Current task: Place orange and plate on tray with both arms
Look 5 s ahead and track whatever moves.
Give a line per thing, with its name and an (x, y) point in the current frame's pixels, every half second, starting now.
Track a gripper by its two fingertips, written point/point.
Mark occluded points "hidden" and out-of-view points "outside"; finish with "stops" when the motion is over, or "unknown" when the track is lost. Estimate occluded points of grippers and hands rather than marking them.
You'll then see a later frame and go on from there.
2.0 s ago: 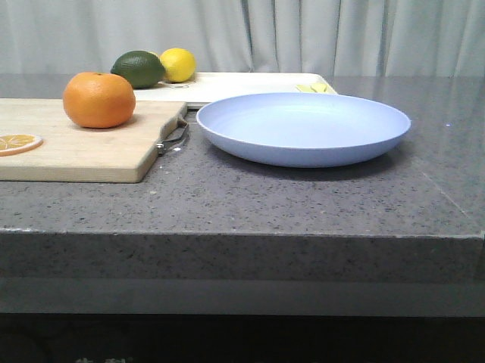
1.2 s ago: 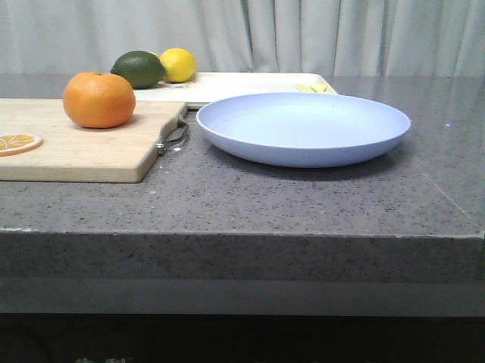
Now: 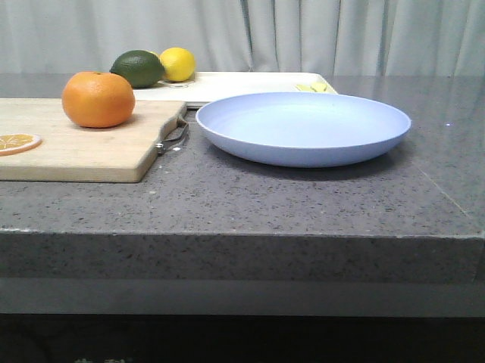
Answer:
whole orange: (99, 100) (99, 100) (99, 100) (99, 100) (99, 100) (99, 100) (99, 100) (99, 100) (116, 77) (180, 52) (263, 94)
robot's left gripper: outside outside outside outside outside/(1, 83) (103, 108)/(159, 108) (134, 149)/(186, 152) (138, 176)/(189, 179) (146, 161)/(189, 164) (271, 117)/(318, 120) (342, 170)/(395, 179)

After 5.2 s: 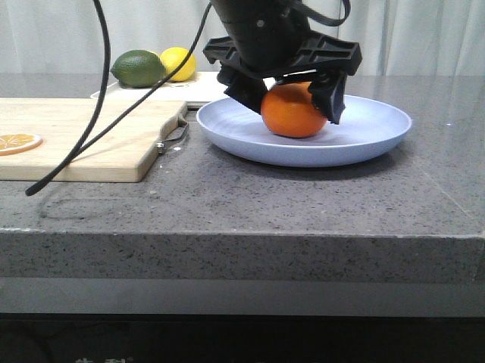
robot's left gripper: (340, 167)/(400, 178) (329, 118)/(389, 129) (348, 111)/(350, 111) (307, 111)/(308, 111) (184, 89)/(184, 89) outside outside stops
robot's right gripper: outside outside outside outside outside outside outside outside (453, 30)/outside (388, 97)/(421, 101) (391, 112)/(396, 113)

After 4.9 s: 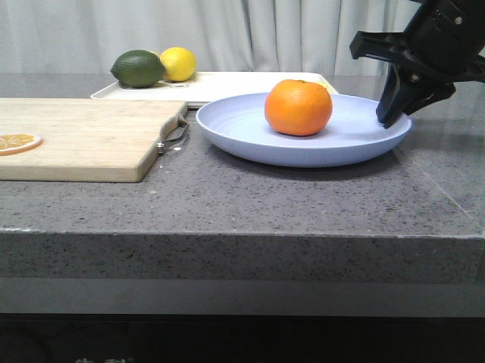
whole orange: (299, 107) (282, 99) (233, 48) (222, 56) (233, 61) (226, 66) (223, 70) stops
light blue plate: (304, 129) (290, 120) (239, 63) (226, 70) (235, 73) (229, 77) (226, 82) stops
robot's right gripper: (390, 112)/(401, 114) (379, 90)/(383, 91) (321, 36)/(324, 38) (294, 60)/(297, 62) (303, 67)/(305, 69) (296, 66)/(300, 68) (294, 44)/(314, 58) outside outside outside outside

